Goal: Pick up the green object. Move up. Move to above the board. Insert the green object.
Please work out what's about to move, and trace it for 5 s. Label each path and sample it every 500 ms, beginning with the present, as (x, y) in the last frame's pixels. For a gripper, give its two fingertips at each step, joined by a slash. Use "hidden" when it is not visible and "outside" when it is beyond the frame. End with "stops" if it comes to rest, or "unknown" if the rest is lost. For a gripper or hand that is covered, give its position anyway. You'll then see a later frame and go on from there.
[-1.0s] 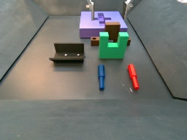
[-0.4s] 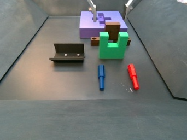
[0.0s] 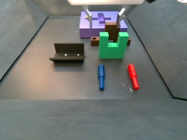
green U-shaped block: (113, 46) (113, 46) (113, 46) (113, 46) (112, 46) (111, 46) (110, 47) (109, 46) (110, 36) (116, 0) hidden
gripper: (91, 26)/(116, 26) (85, 30)/(109, 30) (87, 32)/(110, 31) (88, 40)/(110, 39) (92, 42)/(106, 42) (93, 42)/(103, 42) (93, 43)/(103, 43) (93, 43)/(103, 42) (93, 31)/(103, 31) outside outside

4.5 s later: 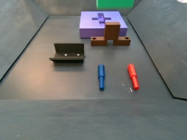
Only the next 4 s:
green U-shaped block: (116, 0) hidden hidden hidden hidden (95, 0) (94, 6) (98, 9) (103, 9)
gripper: outside outside outside outside outside outside (83, 1)/(90, 1) (87, 4)/(94, 5) (91, 5)/(98, 5)

